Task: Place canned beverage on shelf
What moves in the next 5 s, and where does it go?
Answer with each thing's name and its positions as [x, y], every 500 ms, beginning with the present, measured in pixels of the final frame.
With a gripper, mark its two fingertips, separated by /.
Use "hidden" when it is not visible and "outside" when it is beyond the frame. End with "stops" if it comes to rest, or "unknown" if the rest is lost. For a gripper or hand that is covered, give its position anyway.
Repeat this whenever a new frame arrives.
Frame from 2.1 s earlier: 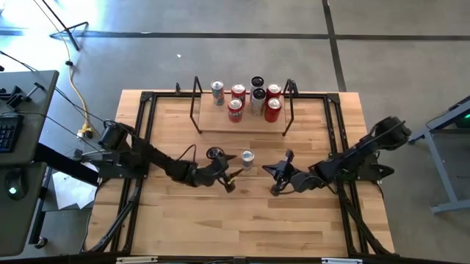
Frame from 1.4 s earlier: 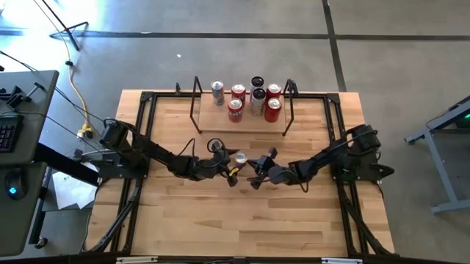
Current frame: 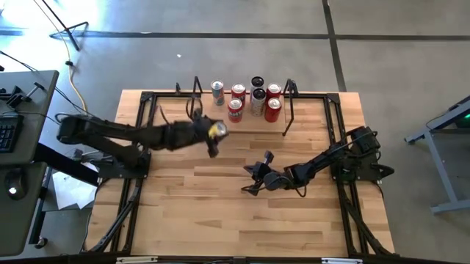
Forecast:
slim silver and blue can: [220, 134] [217, 111] stops
robot's left gripper: [224, 123]/[229, 133] [221, 99]/[225, 108] [223, 95]/[227, 103] [219, 95]/[223, 104] [220, 94]/[225, 103] [220, 96]/[225, 105] [220, 98]/[225, 107] [220, 96]/[226, 107] [220, 95]/[226, 106] [215, 89]/[221, 101] [205, 104]/[208, 114]

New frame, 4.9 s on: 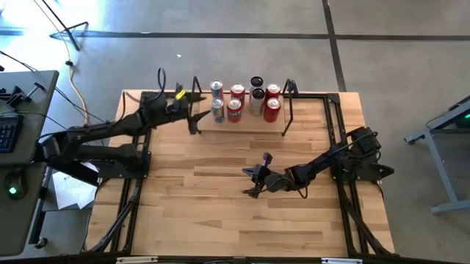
robot's left gripper: [207, 98]/[211, 109] [199, 125]/[200, 130] [201, 146]/[201, 146] [197, 148]/[197, 148] [196, 144]/[196, 144] [189, 139]/[189, 139] [183, 134]/[183, 134] [183, 131]/[183, 131] stops
robot's right gripper: [243, 170]/[243, 170] [240, 168]/[240, 168] [259, 162]/[259, 162] [276, 158]/[276, 158] [288, 149]/[288, 149] [294, 143]/[294, 143] [298, 137]/[298, 137] [298, 130]/[298, 130] [301, 126]/[301, 126] stops

